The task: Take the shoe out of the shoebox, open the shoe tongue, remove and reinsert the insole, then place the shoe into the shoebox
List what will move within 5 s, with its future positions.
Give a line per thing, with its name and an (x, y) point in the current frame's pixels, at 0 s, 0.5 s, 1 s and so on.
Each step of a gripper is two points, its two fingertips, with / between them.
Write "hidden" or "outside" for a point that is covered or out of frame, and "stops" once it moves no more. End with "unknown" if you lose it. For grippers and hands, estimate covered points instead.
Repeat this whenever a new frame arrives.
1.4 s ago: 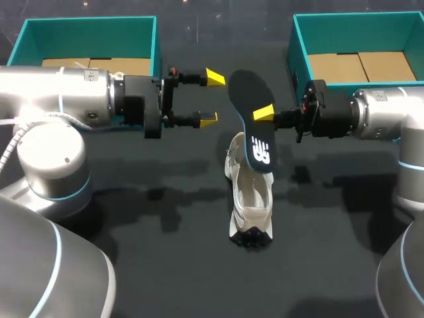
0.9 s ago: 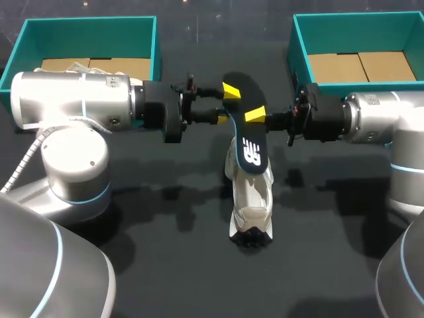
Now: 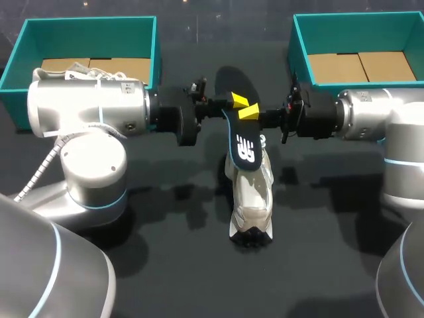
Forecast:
black insole with white logo: (240, 117) (233, 121) (227, 124) (221, 127) (227, 135) (232, 145) (228, 162) (225, 180) (222, 191) (221, 194) (220, 197)
robot's left gripper: (247, 105)/(246, 108) (246, 107)/(245, 108) (237, 111)/(236, 113) (230, 113)/(229, 114) (250, 134)/(249, 136) (244, 130)/(243, 132) (242, 153)/(241, 156) (235, 175)/(235, 177) (236, 186)/(235, 189) (232, 187)/(232, 189) (232, 194)/(231, 196)
robot's right gripper: (238, 116)/(238, 118) (247, 115)/(245, 128) (259, 110)/(262, 131) (282, 126)/(287, 134) (307, 156)/(310, 149) (311, 162)/(318, 152) (305, 189)/(314, 167) (304, 211)/(313, 179) (297, 224)/(302, 189) (285, 227)/(288, 193) (276, 222)/(281, 189)

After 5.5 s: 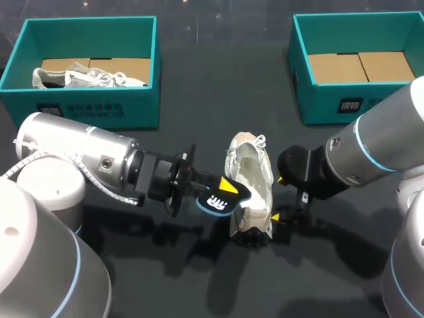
black insole with white logo: (223, 195) (227, 196) (239, 192) (246, 188) (250, 184) (254, 181) stops
robot's left gripper: (236, 195)/(236, 198) (240, 196)/(240, 198) (251, 196)/(250, 198) (261, 192)/(261, 195) (266, 189)/(266, 192) (265, 187)/(264, 189) (263, 186)/(263, 188) (262, 186)/(262, 188) (259, 185)/(259, 187) (256, 184)/(257, 186) (260, 178)/(260, 190)

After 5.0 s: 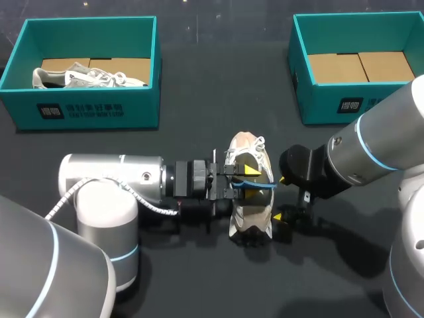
robot's left gripper: (260, 178)/(260, 190) (261, 179)/(261, 192) (256, 183)/(256, 186) (257, 180)/(257, 185) (260, 181)/(259, 192) (255, 184)/(255, 186) (259, 179)/(260, 185) (255, 186)/(255, 189) (255, 183)/(255, 185) (256, 179)/(256, 195) (251, 193)/(251, 194)

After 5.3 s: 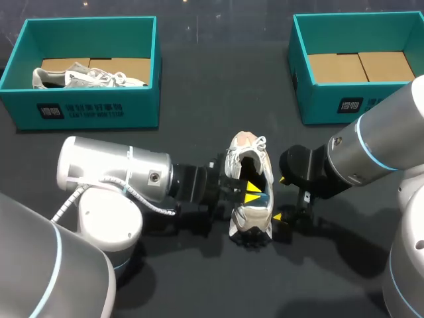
robot's left gripper: (259, 194)/(258, 196) (255, 184)/(251, 198) (244, 183)/(238, 198) (223, 172)/(215, 185) (199, 162)/(199, 162) (201, 161)/(201, 161) (219, 166)/(219, 166) (236, 182)/(236, 182) (245, 182)/(245, 182) (248, 202)/(248, 202) (248, 213)/(248, 213)
robot's right gripper: (277, 220)/(282, 187) (277, 220)/(282, 187) (289, 216)/(294, 184) (319, 212)/(323, 179) (327, 212)/(331, 178) (327, 211)/(330, 178) (331, 210)/(334, 177) (346, 211)/(349, 177) stops

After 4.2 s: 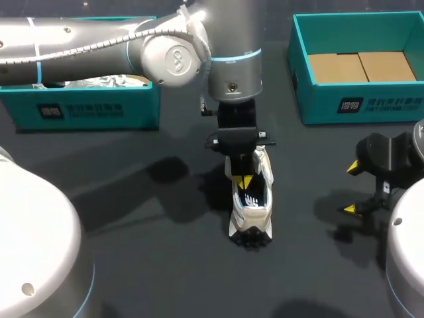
robot's left gripper: (244, 187)/(244, 187) (247, 206)/(247, 206) (252, 212)/(252, 212) (238, 207)/(238, 207) (249, 213)/(249, 213) (240, 206)/(240, 206) (243, 214)/(243, 214) (254, 214)/(254, 214) (252, 216)/(252, 216) (252, 199)/(252, 199) (250, 191)/(247, 191)

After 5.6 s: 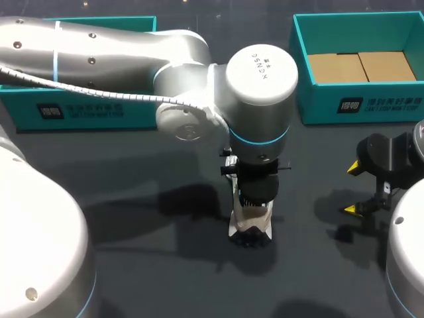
robot's left gripper: (261, 188)/(248, 190) (265, 189)/(241, 192) (271, 178)/(235, 184) (270, 169)/(235, 175) (261, 148)/(235, 154) (253, 140)/(237, 143) (254, 166)/(241, 168) (258, 172)/(248, 174) (259, 189)/(249, 190) (254, 170)/(237, 175) (260, 157)/(222, 171)

